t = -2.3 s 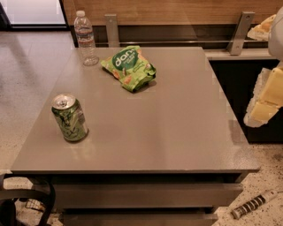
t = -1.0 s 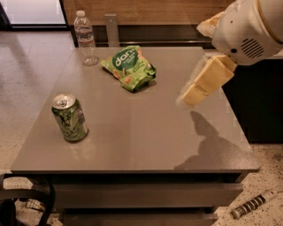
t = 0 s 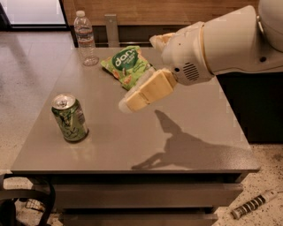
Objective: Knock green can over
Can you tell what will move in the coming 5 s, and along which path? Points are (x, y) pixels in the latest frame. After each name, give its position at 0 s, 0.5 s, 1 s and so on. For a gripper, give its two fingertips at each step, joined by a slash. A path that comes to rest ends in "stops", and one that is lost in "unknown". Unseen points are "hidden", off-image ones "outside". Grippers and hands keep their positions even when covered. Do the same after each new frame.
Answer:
robot gripper: (122, 108)/(151, 40) (118, 108)/(148, 40) (105, 114)/(137, 48) (88, 122)/(122, 58) (76, 128)/(111, 67) (65, 134)/(101, 75) (57, 139)/(92, 82) (50, 140)/(80, 90) (50, 127)/(70, 100) (51, 124)/(68, 101) (50, 124)/(66, 102)

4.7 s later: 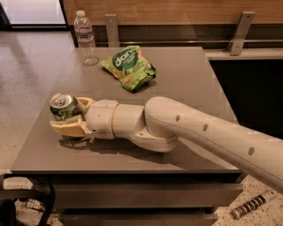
green soda can: (69, 117) (68, 113) (69, 100) (67, 90) (71, 86) (79, 93) (81, 102) (78, 114) (76, 121) stops
robot gripper: (51, 124)/(67, 102) (51, 121)/(66, 98) (52, 111)/(65, 87) (52, 105)/(64, 78) (57, 103)/(69, 76) (67, 109)/(77, 81) (70, 117)/(80, 90) (67, 127)/(76, 101) (64, 134)/(73, 110) stops

